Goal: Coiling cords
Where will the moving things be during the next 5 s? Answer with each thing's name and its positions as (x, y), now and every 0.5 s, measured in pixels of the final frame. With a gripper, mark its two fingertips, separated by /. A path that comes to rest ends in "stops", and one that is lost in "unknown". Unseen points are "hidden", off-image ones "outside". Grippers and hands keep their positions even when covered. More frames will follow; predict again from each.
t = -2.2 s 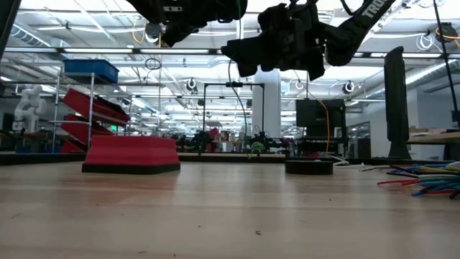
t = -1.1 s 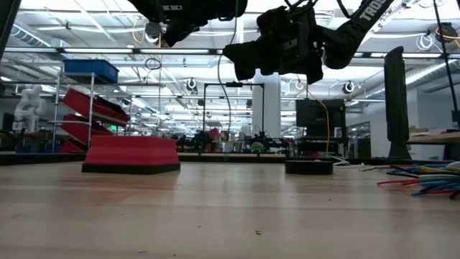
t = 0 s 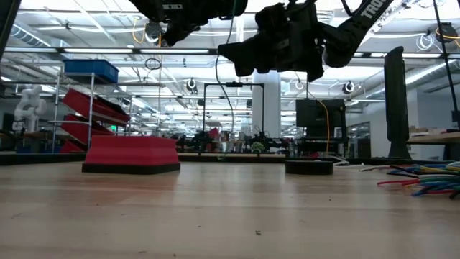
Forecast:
black spool with green wire: (232, 1) (231, 1) (237, 39) (235, 67) (237, 85) (240, 96) (242, 83) (244, 69) (244, 43) (243, 20) (243, 15)
green wire: (221, 76) (219, 76) (229, 95) (235, 110) (241, 113) (247, 109) (249, 92) (251, 75) (256, 56) (260, 44) (262, 44)
robot's left gripper: outside outside (225, 22)/(225, 22) (226, 50)/(226, 50) (227, 68)/(227, 68) (238, 85)/(238, 85) (241, 88)/(241, 88) (241, 66)/(241, 66) (239, 28)/(239, 28) (226, 5)/(226, 5) outside
robot's right gripper: (220, 48)/(220, 48) (221, 51)/(221, 51) (224, 72)/(224, 72) (229, 83)/(229, 83) (231, 80)/(231, 80) (241, 80)/(241, 80) (251, 90)/(251, 90) (257, 80)/(257, 80) (253, 62)/(253, 63) (252, 64)/(251, 64) (257, 48)/(255, 50)

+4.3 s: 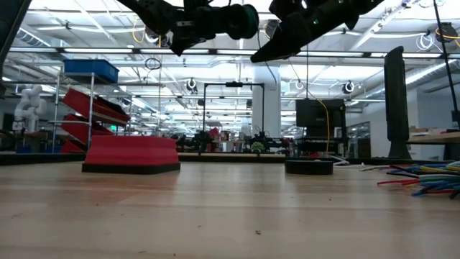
black spool with green wire: (243, 22) (243, 17) (243, 12) (243, 6) (243, 7) (243, 6) (244, 6) (244, 5) (244, 5) (249, 11) (254, 32)
green wire: (259, 45) (261, 44) (263, 44) (264, 43) (264, 45) (265, 45) (266, 45) (266, 45) (266, 44) (256, 46) (248, 65)
robot's left gripper: (231, 10)/(231, 10) (226, 2)/(226, 2) outside outside outside outside outside outside outside outside (242, 14)/(242, 14)
robot's right gripper: (252, 59)/(252, 60) (251, 56)/(250, 57) (265, 40)/(262, 42) (260, 51)/(260, 51) (263, 57)/(257, 62) (280, 35)/(269, 44) (278, 27)/(266, 35) (266, 34)/(259, 39) (267, 35)/(262, 39) (257, 45)/(257, 45) (241, 68)/(241, 68)

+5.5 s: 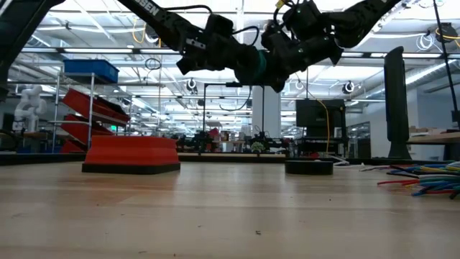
black spool with green wire: (251, 68) (252, 83) (253, 102) (258, 106) (261, 102) (264, 96) (264, 90) (261, 89) (256, 120) (259, 123) (270, 126)
green wire: (248, 86) (248, 92) (253, 102) (260, 103) (264, 100) (268, 96) (267, 93) (263, 98) (257, 130) (256, 137) (263, 140)
robot's left gripper: (245, 47)/(245, 47) (249, 63)/(249, 63) (253, 89)/(253, 89) (259, 97)/(259, 97) (263, 91)/(263, 91) (267, 85)/(267, 85) (271, 76)/(271, 76) (268, 72)/(268, 72) (264, 109)/(264, 109) (265, 109)/(265, 109) (272, 115)/(272, 115)
robot's right gripper: (241, 82)/(241, 82) (239, 83)/(239, 83) (249, 89)/(249, 89) (259, 92)/(259, 92) (265, 92)/(265, 92) (270, 86)/(271, 86) (274, 91)/(275, 91) (272, 94)/(273, 94) (279, 109)/(280, 109) (279, 113)/(280, 113) (276, 108)/(276, 108)

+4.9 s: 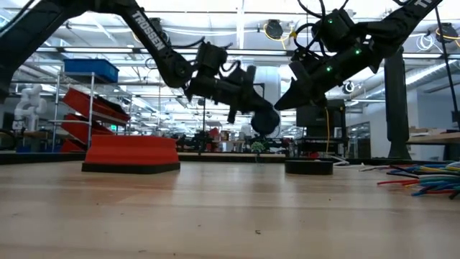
black spool with green wire: (265, 122) (287, 145) (297, 153) (301, 153) stops
green wire: (261, 137) (270, 152) (273, 158) stops
robot's left gripper: (271, 105)/(271, 105) (280, 121)/(282, 118) (289, 97)/(288, 84) (259, 40)/(255, 31) (173, 41)/(172, 35) (154, 58)/(152, 52) stops
robot's right gripper: (275, 108)/(276, 108) (280, 112)/(280, 113) (298, 109)/(298, 109) (300, 53)/(300, 54) (345, 17)/(345, 18) (357, 22)/(357, 23) (349, 41)/(349, 42) stops

